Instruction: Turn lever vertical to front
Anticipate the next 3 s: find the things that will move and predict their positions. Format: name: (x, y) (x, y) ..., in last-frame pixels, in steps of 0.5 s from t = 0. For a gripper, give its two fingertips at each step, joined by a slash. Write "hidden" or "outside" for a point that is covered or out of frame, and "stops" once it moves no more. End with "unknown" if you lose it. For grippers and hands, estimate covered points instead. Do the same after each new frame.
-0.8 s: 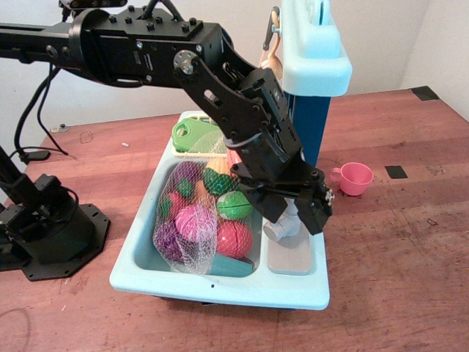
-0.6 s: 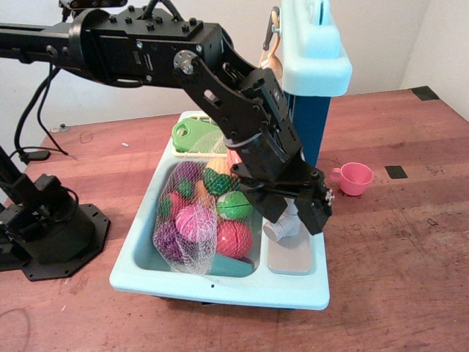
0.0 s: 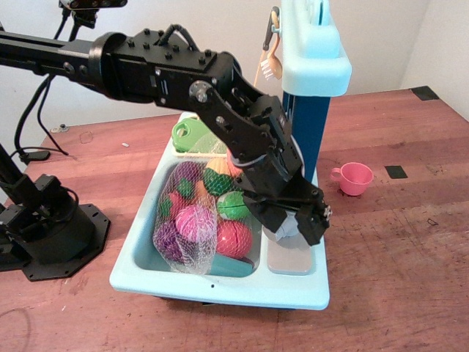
black robot gripper: (274, 232)/(313, 244) (249, 235)/(282, 245) (226, 236)/(255, 245) (206, 234)/(233, 242) (191, 235)/(217, 243) (183, 240)/(209, 249) (176, 244)/(201, 254)

